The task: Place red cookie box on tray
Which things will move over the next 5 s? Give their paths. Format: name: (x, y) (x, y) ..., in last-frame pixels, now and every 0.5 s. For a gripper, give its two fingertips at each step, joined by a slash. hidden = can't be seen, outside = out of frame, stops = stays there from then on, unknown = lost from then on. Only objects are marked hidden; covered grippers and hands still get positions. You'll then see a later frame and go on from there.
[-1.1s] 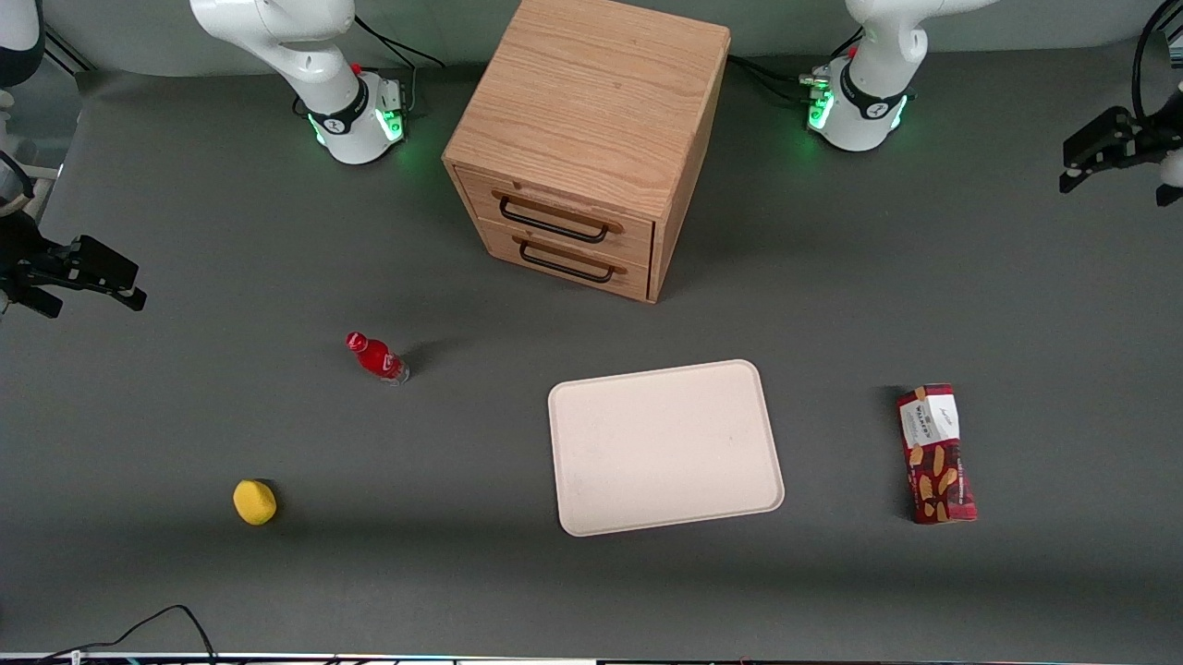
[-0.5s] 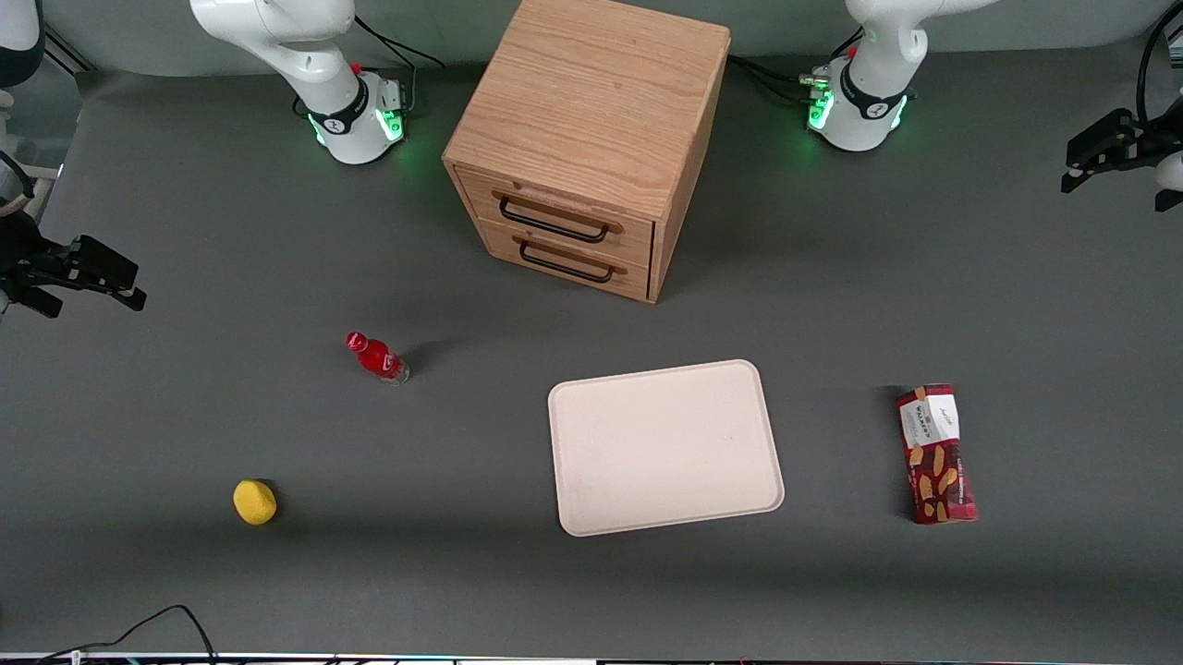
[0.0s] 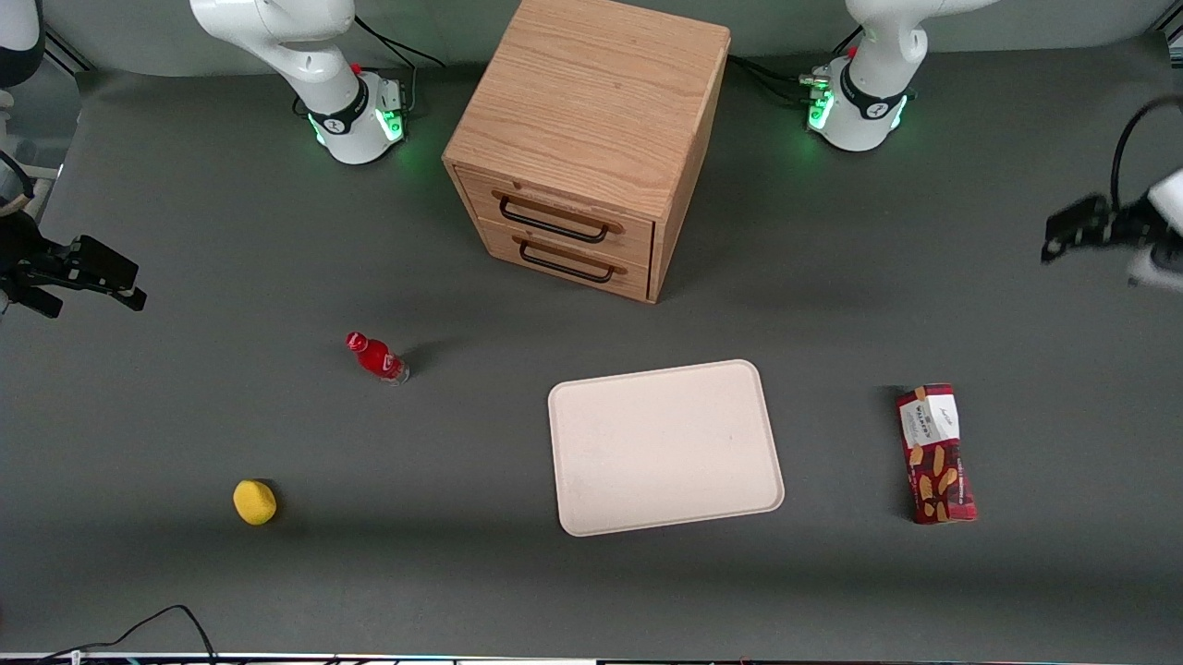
red cookie box: (935, 454) (935, 454) (935, 454) (935, 454) (952, 452) (952, 405) (871, 380) (758, 419) (744, 427) stops
gripper: (1046, 258)/(1127, 277) (967, 404)/(1033, 415) (928, 446)/(985, 452) (920, 465)/(956, 468) (940, 472)/(946, 473) (977, 430)/(983, 430) (846, 372)/(852, 371) (754, 440)/(759, 439) (741, 445)/(746, 444) (738, 446)/(742, 445) (725, 452)/(763, 449)

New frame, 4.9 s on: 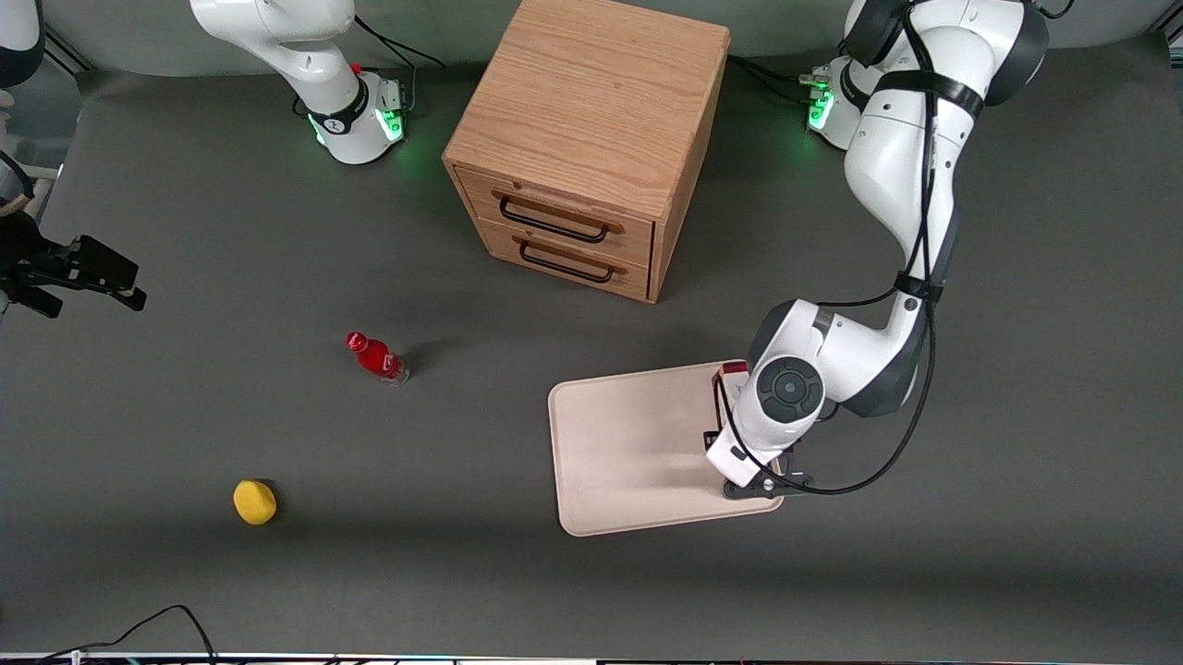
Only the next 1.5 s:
gripper: (726, 450)/(758, 448) (809, 445)/(875, 441) (956, 352)/(1033, 360) (1006, 229)/(1094, 241)

